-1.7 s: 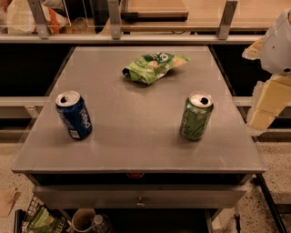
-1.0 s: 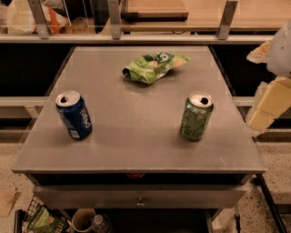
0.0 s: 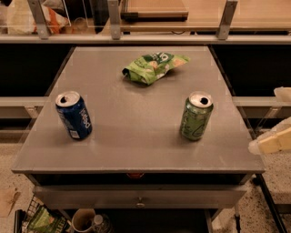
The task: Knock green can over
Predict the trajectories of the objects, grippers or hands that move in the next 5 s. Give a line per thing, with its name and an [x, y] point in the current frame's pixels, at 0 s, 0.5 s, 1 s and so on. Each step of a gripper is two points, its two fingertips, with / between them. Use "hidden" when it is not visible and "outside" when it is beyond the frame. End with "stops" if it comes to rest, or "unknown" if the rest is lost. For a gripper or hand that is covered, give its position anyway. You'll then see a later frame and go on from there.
green soda can: [196, 116] [196, 116] [196, 116] [196, 116] [196, 116] [196, 116] [196, 116] [196, 115] [195, 112] [194, 108] [194, 93]
robot gripper with yellow fingers: [250, 148]/[275, 91] [246, 152]/[268, 94] [237, 152]/[259, 92] [224, 149]/[249, 89] [208, 144]/[234, 86] [197, 138]/[224, 85] [191, 137]/[216, 86] [186, 135]/[211, 88] [183, 126]/[205, 89] [180, 117]/[200, 90] [178, 100]/[198, 76]

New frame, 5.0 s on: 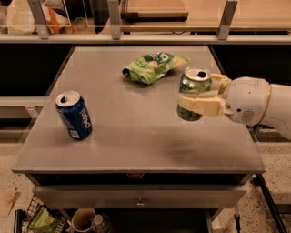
green soda can: [194, 93] [196, 86] [195, 84] [193, 83] [191, 83] [192, 85] [191, 85] [191, 84] stops
robot gripper with yellow fingers: [178, 100]/[198, 76] [178, 92]/[200, 69] [177, 93]/[197, 66] [177, 97]/[192, 63] [176, 101]/[187, 61] [177, 103]/[188, 62] [180, 104]/[183, 67] [183, 102]/[176, 73] [184, 97]/[172, 76] [185, 92]/[170, 77] [189, 89]/[166, 85]

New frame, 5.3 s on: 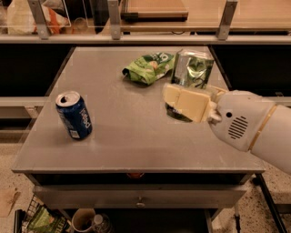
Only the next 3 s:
green soda can: [189, 85] [189, 85] [186, 86] [170, 68] [164, 51] [155, 82] [150, 107]
robot gripper with yellow fingers: [191, 86]/[164, 91] [194, 84]/[164, 95] [192, 83]/[161, 97] [182, 65]/[147, 80] [176, 49]/[140, 65] [166, 78]/[136, 92] [160, 101]/[133, 114]

